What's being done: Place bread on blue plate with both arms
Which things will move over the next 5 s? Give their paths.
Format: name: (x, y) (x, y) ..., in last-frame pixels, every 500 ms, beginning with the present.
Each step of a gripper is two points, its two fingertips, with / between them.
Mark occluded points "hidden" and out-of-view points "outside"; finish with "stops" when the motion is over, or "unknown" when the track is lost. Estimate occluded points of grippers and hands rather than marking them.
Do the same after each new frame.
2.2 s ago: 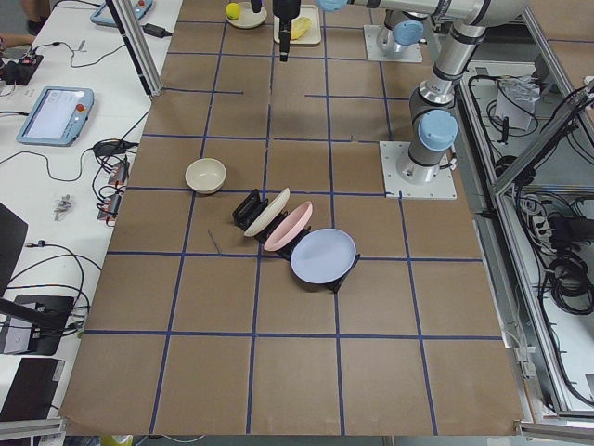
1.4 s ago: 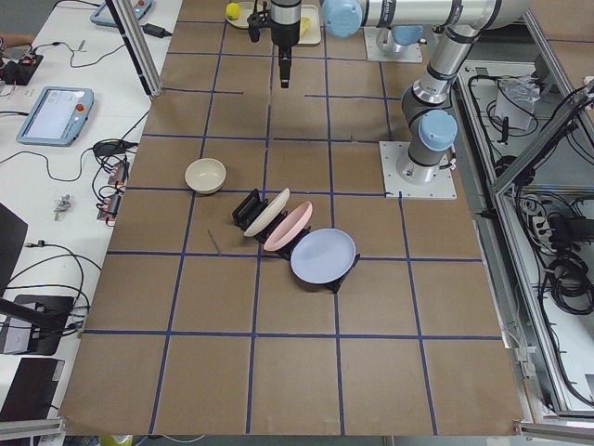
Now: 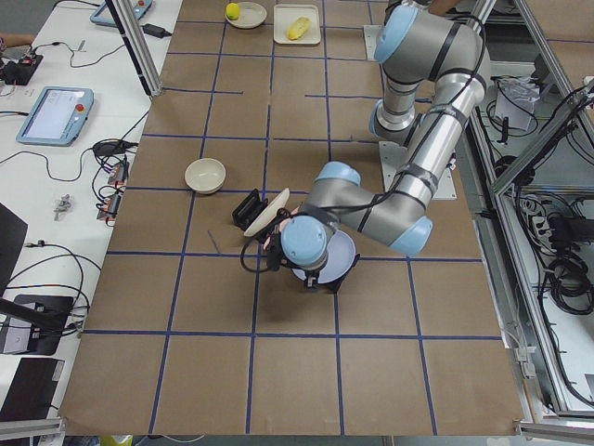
blue plate: (323, 256) (323, 256) (323, 256) (323, 256) (323, 256) (323, 256) (323, 256) (324, 256) (324, 254) (326, 252) (332, 240)
robot's left gripper: (315, 276)/(318, 243) (297, 285)/(303, 255) (296, 281)/(302, 252) (300, 288)/(305, 260) (305, 286)/(309, 264) (307, 283)/(310, 267) (309, 277)/(310, 271) (308, 276)/(309, 272) (307, 275)/(308, 272) (311, 269)/(312, 266) (325, 251)/(325, 248)

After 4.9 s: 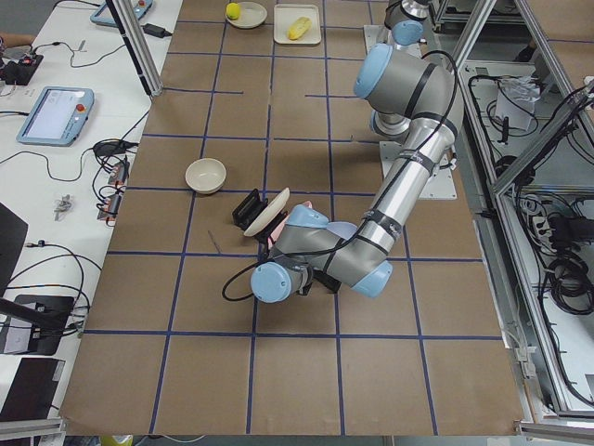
blue plate: (331, 246) (334, 211) (335, 176) (319, 141) (302, 107) (289, 85) (281, 85) (274, 85) (270, 86) (266, 88) (265, 88)
robot's left gripper: (322, 256)/(322, 253) (332, 225)/(332, 222) (322, 181)/(323, 178) (302, 137)/(302, 134) (288, 111)/(288, 109) (285, 94)/(285, 91) (281, 94)/(280, 92) (271, 96)/(271, 94) (264, 97)/(264, 95) (263, 102)/(261, 87) (263, 103)/(261, 81)
robot's right gripper: outside outside outside outside outside outside (308, 5)/outside (304, 14)/(288, 7) (300, 21)/(285, 15) (305, 30)/(290, 23) (306, 31)/(291, 25)

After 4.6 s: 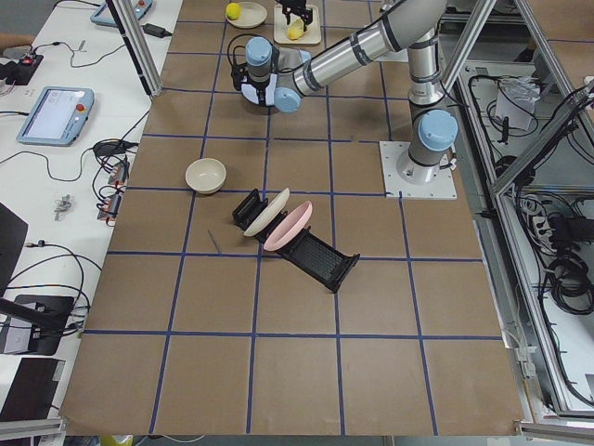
yellow bread: (297, 28) (297, 28) (298, 25) (300, 23) (301, 20) (297, 27) (283, 50) (269, 73) (263, 83) stops
robot's left gripper: (262, 102)/(260, 84) (265, 103)/(264, 82) (277, 90)/(278, 70) (282, 63)/(285, 44) stops
robot's right gripper: (305, 30)/(290, 24) (306, 32)/(291, 25) (302, 31)/(293, 27) (298, 22)/(297, 21) (298, 22)/(297, 21) (290, 33)/(289, 32) (271, 70)/(270, 69) (263, 81)/(262, 80) (264, 86)/(258, 80) (264, 80)/(252, 68) (266, 58)/(254, 46)

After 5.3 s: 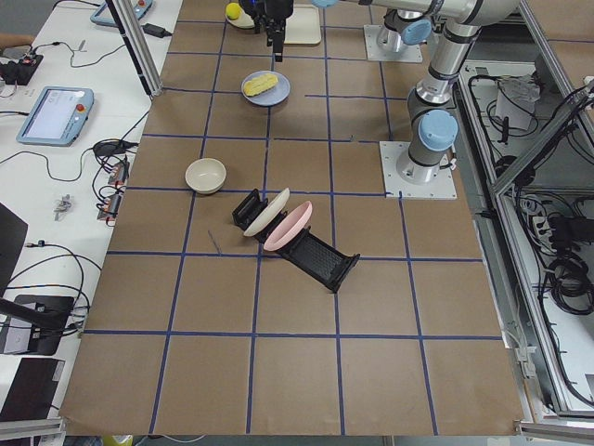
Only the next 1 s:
robot's right gripper: (272, 39)/(262, 27) (285, 9)/outside outside

